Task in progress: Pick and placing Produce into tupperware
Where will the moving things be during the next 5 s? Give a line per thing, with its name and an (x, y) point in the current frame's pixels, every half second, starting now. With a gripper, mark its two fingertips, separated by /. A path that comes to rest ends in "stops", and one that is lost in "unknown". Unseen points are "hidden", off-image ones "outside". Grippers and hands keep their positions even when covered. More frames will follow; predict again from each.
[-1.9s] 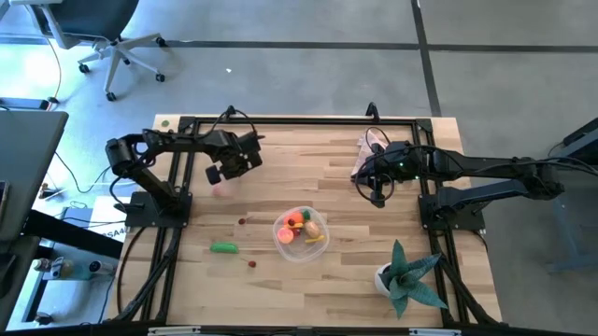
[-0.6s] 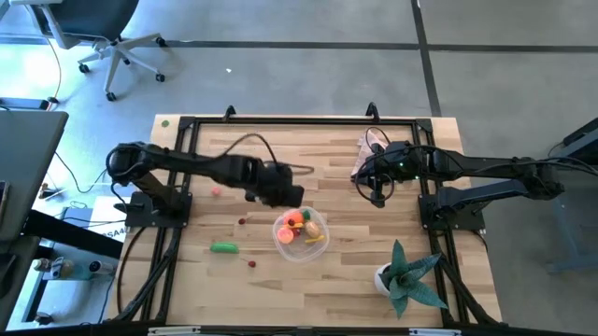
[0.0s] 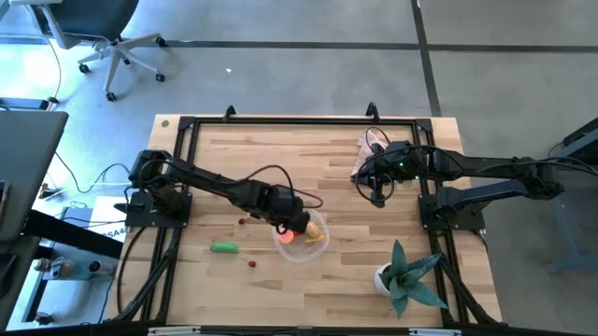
robot's left gripper: (288, 222)/(292, 224) (284, 225)/(288, 227) (285, 224)/(289, 226) (285, 224)/(289, 225) (283, 221)/(292, 225) (275, 217)/(285, 222) (218, 195)/(230, 192) (214, 193)/(225, 189) (212, 191)/(222, 187) stops

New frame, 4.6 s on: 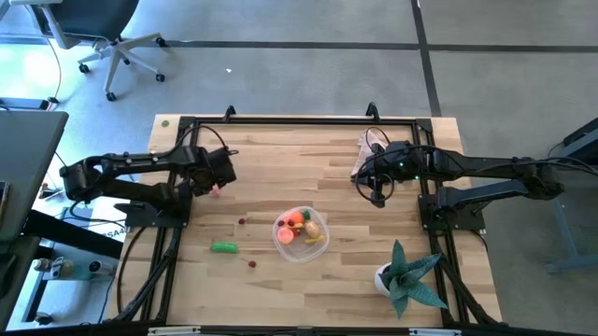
robot's left gripper: (210, 192)/(220, 188) (211, 192)/(220, 189) (210, 193)/(220, 190) (211, 194)/(221, 191) (213, 194)/(218, 193) (213, 194)/(219, 192) (216, 193)/(222, 191) (233, 186)/(239, 185) (265, 198)/(271, 199) (286, 230)/(292, 233) (296, 240)/(302, 243)

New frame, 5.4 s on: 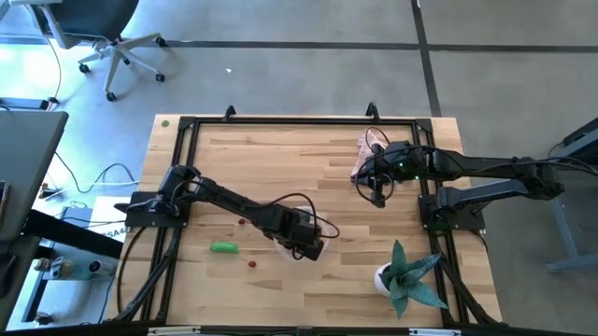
robot's left gripper: (298, 245)/(304, 248) (298, 244)/(306, 248) (293, 237)/(302, 242) (258, 208)/(267, 212) (234, 201)/(242, 207) (235, 210)/(239, 218) (237, 212)/(239, 221) (238, 216)/(240, 224) (239, 215)/(241, 224) stops

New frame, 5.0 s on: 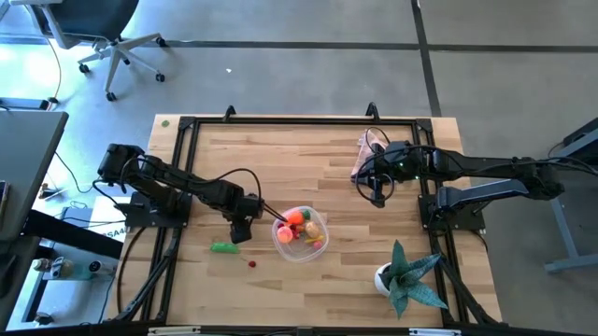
robot's left gripper: (242, 216)/(244, 225) (242, 217)/(244, 226) (242, 217)/(244, 225) (242, 217)/(244, 225) (243, 218)/(244, 222) (243, 218)/(244, 222) (246, 216)/(247, 219) (274, 207)/(275, 211) (295, 224)/(295, 229) (292, 224)/(292, 228) (290, 222)/(291, 227)

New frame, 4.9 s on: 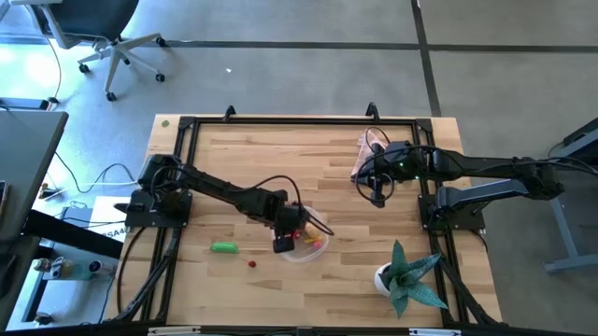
robot's left gripper: (290, 222)/(291, 227) (290, 221)/(290, 228) (288, 219)/(289, 227) (265, 212)/(267, 219) (234, 229)/(237, 235) (215, 243)/(217, 250) (218, 241)/(220, 254) (220, 238)/(221, 253) (222, 237)/(223, 253) (224, 238)/(225, 254) (227, 238)/(228, 254)

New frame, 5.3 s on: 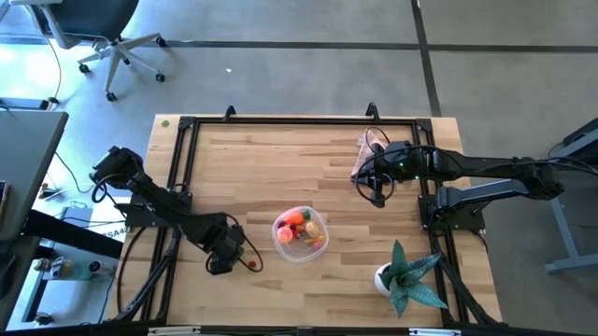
robot's left gripper: (226, 240)/(227, 256) (225, 240)/(226, 256) (224, 241)/(225, 256) (224, 242)/(225, 253) (224, 244)/(225, 252) (225, 244)/(226, 252) (237, 235)/(238, 244) (278, 212)/(278, 221) (298, 233)/(297, 242) (301, 239)/(300, 248) (300, 244)/(299, 252)

